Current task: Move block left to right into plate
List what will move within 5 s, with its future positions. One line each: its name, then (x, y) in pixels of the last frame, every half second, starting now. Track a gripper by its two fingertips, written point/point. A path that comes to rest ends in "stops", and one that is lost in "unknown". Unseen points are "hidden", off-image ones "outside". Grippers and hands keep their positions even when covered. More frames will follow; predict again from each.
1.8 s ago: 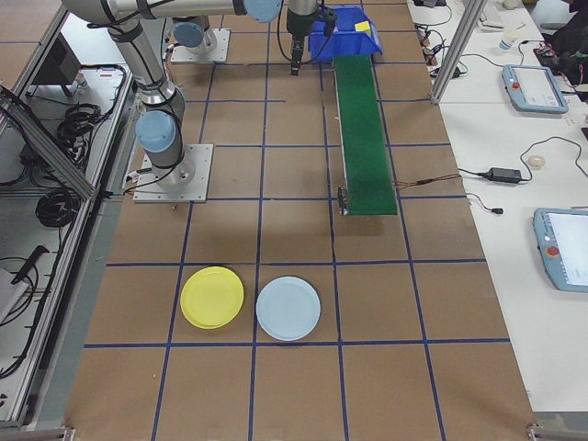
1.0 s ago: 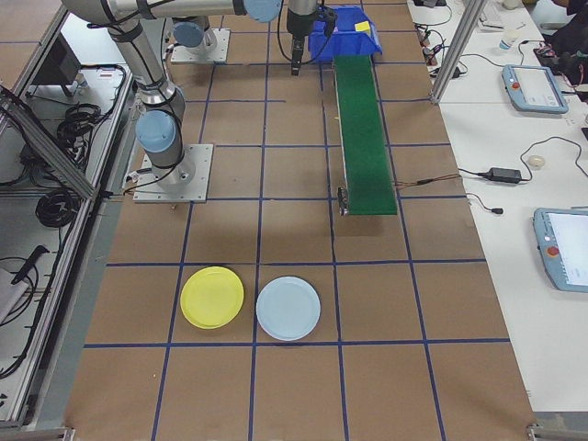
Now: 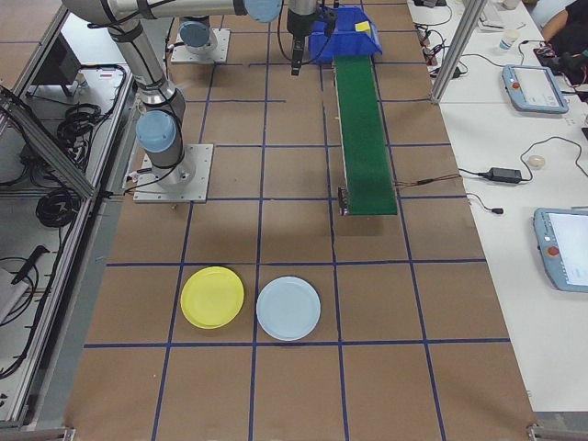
purple block: hidden hidden hidden hidden hidden hidden hidden (352, 40) (353, 46) (355, 55) (356, 64)
robot's left gripper: outside/(338, 9) (336, 12)/(339, 24) (332, 21)/(335, 32) (331, 31)/(333, 40) (330, 36)/(331, 39) (337, 17)/(338, 21) (344, 7)/(345, 10) (347, 27)/(348, 31) (355, 42)/(356, 50) (354, 42)/(356, 55) (355, 22)/(358, 34)
robot's right gripper: (297, 56)/(295, 75) (297, 56)/(295, 75) (298, 56)/(296, 75) (298, 57)/(296, 76) (299, 59)/(297, 78) (300, 58)/(298, 77) (301, 59)/(299, 78) (301, 58)/(299, 77) (301, 59)/(299, 78) (310, 66)/(309, 85) (336, 82)/(336, 102)

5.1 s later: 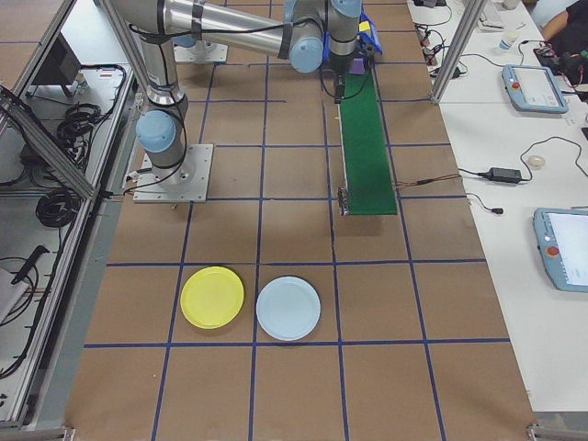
purple block: (356, 65) hidden hidden hidden hidden hidden hidden hidden (364, 113) (364, 116) (365, 123)
yellow block: (363, 29) (363, 29) (363, 29) (363, 29) (363, 29) (363, 27) (362, 24) (357, 27) (352, 30) (349, 37) (349, 48)
robot's left gripper: (355, 19)/(358, 31) (356, 3)/(362, 14) (361, 7)/(367, 18) (364, 18)/(369, 29) (365, 26)/(368, 35) (366, 30)/(367, 34) (366, 12)/(367, 17) (355, 3)/(357, 7) (352, 18)/(354, 22) (351, 38)/(353, 43) (351, 49)/(352, 53)
robot's right gripper: (338, 84)/(339, 103) (361, 91)/(361, 111) (366, 90)/(366, 111) (370, 93)/(369, 114) (370, 94)/(370, 116) (370, 95)/(369, 117) (369, 96)/(368, 117) (370, 96)/(367, 118) (369, 96)/(367, 118) (369, 99)/(367, 120) (366, 119)/(366, 124)

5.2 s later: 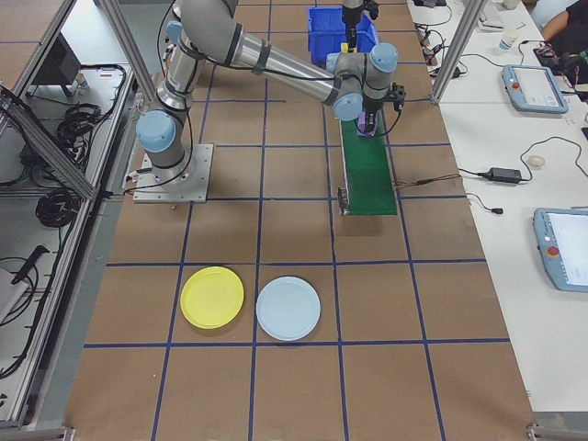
purple block: (366, 125) (361, 133) (325, 194) (294, 248) (289, 273) (285, 296) stops
yellow block: (349, 52) hidden hidden (351, 68) (352, 73) (353, 79) (354, 83) (355, 88) (356, 94) (357, 101) (358, 107)
robot's left gripper: (351, 50)/(352, 56) (350, 45)/(353, 57) (348, 29)/(350, 41) outside/(337, 8) outside outside outside stops
robot's right gripper: (368, 123)/(368, 127) (364, 130)/(365, 135) (324, 187)/(326, 193) (292, 257)/(294, 263) (283, 280)/(292, 307) (282, 283)/(290, 312) (297, 240)/(304, 268) (323, 183)/(327, 208) (340, 132)/(340, 155) (346, 102)/(343, 123) (354, 98)/(350, 120)

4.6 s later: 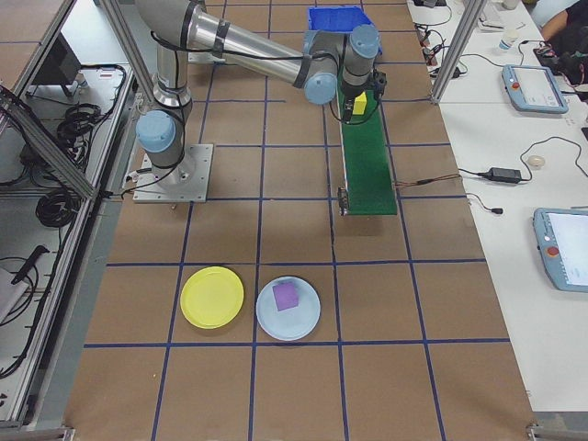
yellow block: (357, 103) (358, 109) (359, 114) (359, 121) (360, 128) (361, 136) (325, 178) (280, 227) (238, 273) (228, 281) (218, 289)
robot's right gripper: (348, 99)/(345, 120) (355, 99)/(351, 121) (356, 100)/(351, 122) (357, 107)/(353, 128) (357, 130)/(357, 132) (359, 137)/(359, 139) (326, 193)/(327, 195) (274, 249)/(275, 252) (227, 273)/(227, 277) (180, 294)/(180, 298) (193, 292)/(191, 297)

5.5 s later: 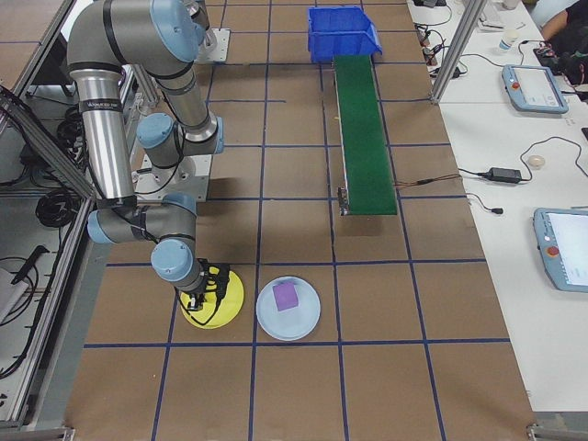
robot's right gripper: (206, 287)/(204, 299) (210, 281)/(204, 312) (223, 278)/(219, 309) (277, 243)/(280, 271) (319, 176)/(323, 198) (324, 133)/(327, 153) (319, 97)/(324, 116) (311, 72)/(316, 91) (309, 68)/(314, 86) stops

